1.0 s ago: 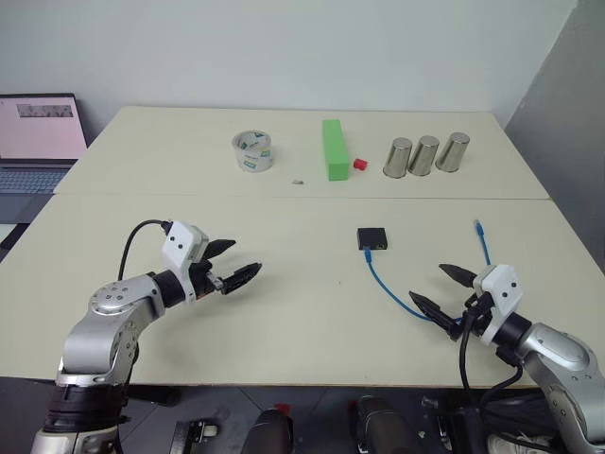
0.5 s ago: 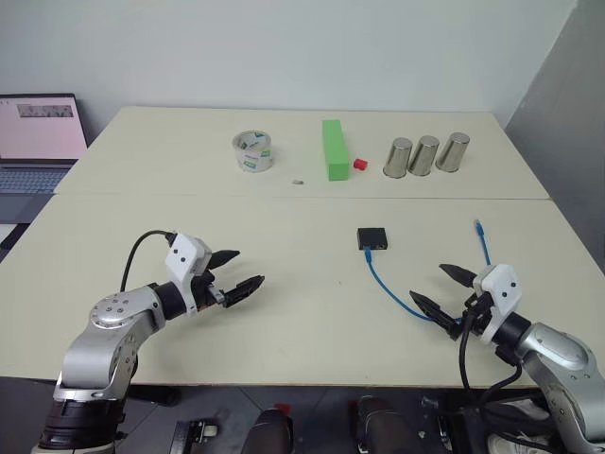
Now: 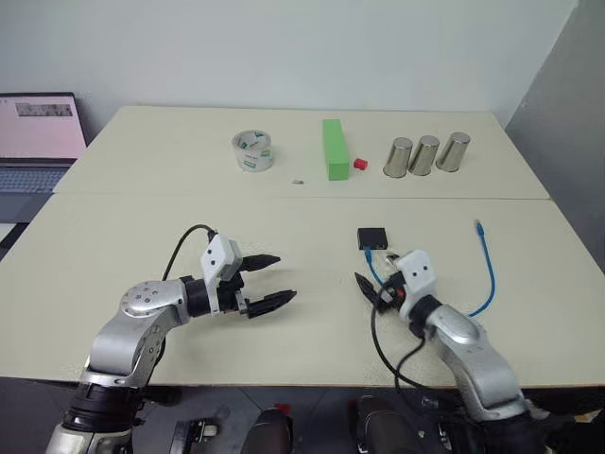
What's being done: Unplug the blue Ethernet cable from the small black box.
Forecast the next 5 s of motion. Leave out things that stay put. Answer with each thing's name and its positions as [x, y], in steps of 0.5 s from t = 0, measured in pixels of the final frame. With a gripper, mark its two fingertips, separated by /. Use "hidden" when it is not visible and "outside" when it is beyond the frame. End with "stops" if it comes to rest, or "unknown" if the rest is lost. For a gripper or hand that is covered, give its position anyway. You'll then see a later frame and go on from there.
small black box: [372, 238] [372, 238] [358, 233] [327, 237] [315, 247] [308, 249] [306, 253] [309, 260] [312, 264] [314, 267] [315, 270]
blue Ethernet cable: [442, 284] [442, 284] [445, 286] [441, 262] [432, 262] [428, 262] [427, 264] [428, 268] [429, 270] [429, 272] [429, 277]
left gripper: [281, 259]/[297, 291] [285, 255]/[300, 290] [281, 250]/[298, 278] [295, 243]/[303, 258] [310, 247]/[317, 259] [314, 253]/[316, 260] [312, 256]/[314, 264] [313, 264]/[314, 271] [315, 267]/[315, 276] [316, 270]/[316, 279] [317, 273]/[317, 282]
right gripper: [354, 272]/[388, 255] [366, 264]/[374, 262] [371, 257]/[375, 255] [357, 249]/[357, 245] [349, 253]/[349, 249] [344, 254]/[343, 250] [346, 286]/[343, 261] [342, 292]/[343, 264] [335, 291]/[338, 267] [330, 286]/[334, 271] [332, 285]/[334, 278]

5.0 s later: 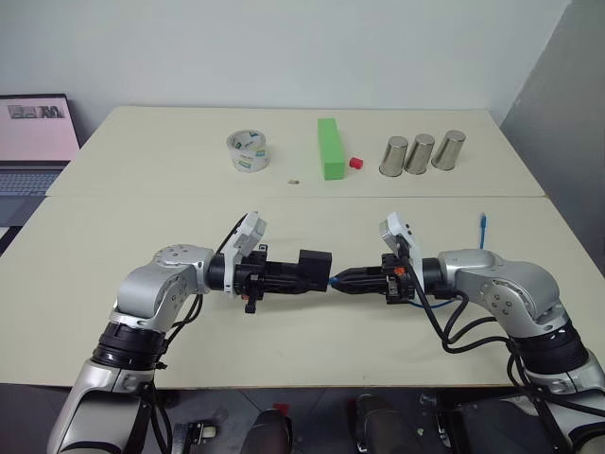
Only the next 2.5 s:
small black box: [315, 270] [302, 276] [295, 264] [272, 246] [242, 236] [213, 227]
blue Ethernet cable: [429, 277] [439, 280] [468, 265] [475, 262] stops
left gripper: [317, 273]/[317, 282] [306, 279]/[306, 287] [302, 266]/[302, 273] [272, 252]/[281, 259] [232, 248]/[252, 256] [192, 244]/[223, 253]
right gripper: [332, 285]/[334, 278] [350, 287]/[352, 281] [388, 245]/[392, 240] [383, 246]/[397, 230] [368, 260]/[382, 238] [354, 274]/[367, 246]

